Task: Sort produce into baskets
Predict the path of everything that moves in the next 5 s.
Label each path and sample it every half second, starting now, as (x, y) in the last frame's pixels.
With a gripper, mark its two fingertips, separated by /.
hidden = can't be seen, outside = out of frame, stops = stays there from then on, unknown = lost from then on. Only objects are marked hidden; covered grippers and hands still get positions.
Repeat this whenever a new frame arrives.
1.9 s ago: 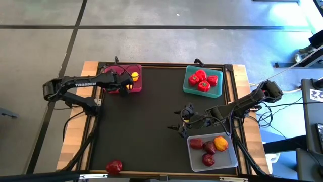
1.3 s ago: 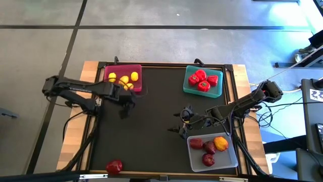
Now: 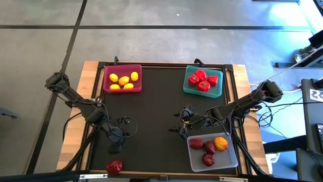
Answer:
large red apple: (114, 167) (114, 167) (114, 167) (114, 167) (114, 168) (111, 167) (112, 161) (122, 147) (136, 134) (147, 125) (148, 126)
left gripper: (113, 151)/(125, 143) (107, 159)/(120, 154) (105, 166)/(119, 162) (106, 169)/(120, 164) (107, 171)/(120, 164) (105, 170)/(117, 164) (107, 165)/(118, 157) (119, 152)/(127, 143) (136, 140)/(139, 129) (150, 131)/(150, 118) (152, 132)/(152, 119)
right gripper: (168, 130)/(173, 115) (168, 130)/(174, 115) (168, 130)/(174, 115) (168, 130)/(174, 115) (168, 130)/(174, 115) (168, 130)/(174, 115) (168, 130)/(173, 115) (165, 132)/(170, 116) (157, 135)/(161, 119) (150, 138)/(153, 121) (146, 136)/(149, 121)

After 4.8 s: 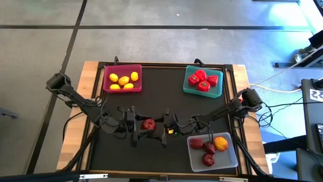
large red apple: (148, 125) (148, 126) (159, 134) (172, 143) (185, 151) (194, 153) (200, 155) (202, 156) stops
small dark red apple: (208, 160) (208, 160) hidden hidden hidden hidden hidden (217, 161) stops
left gripper: (152, 131)/(152, 119) (152, 133)/(152, 119) (149, 134)/(148, 119) (144, 134)/(144, 120) (141, 135)/(141, 120) (143, 133)/(142, 119) (144, 132)/(143, 118) (144, 132)/(143, 118) (138, 118)/(142, 111) (135, 100)/(138, 98) (134, 97)/(137, 94)
right gripper: (146, 136)/(149, 120) (146, 135)/(149, 122) (156, 141)/(160, 129) (170, 149)/(173, 138) (182, 156)/(186, 145) (191, 159)/(195, 147) (197, 161)/(201, 148) (198, 162)/(202, 149) (186, 142)/(187, 127) (176, 114)/(177, 104) (184, 111)/(184, 103)

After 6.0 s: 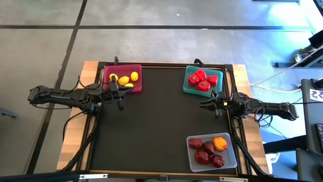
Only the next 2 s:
left gripper: (133, 89)/(134, 88) (127, 96)/(128, 95) (128, 100)/(128, 98) stops

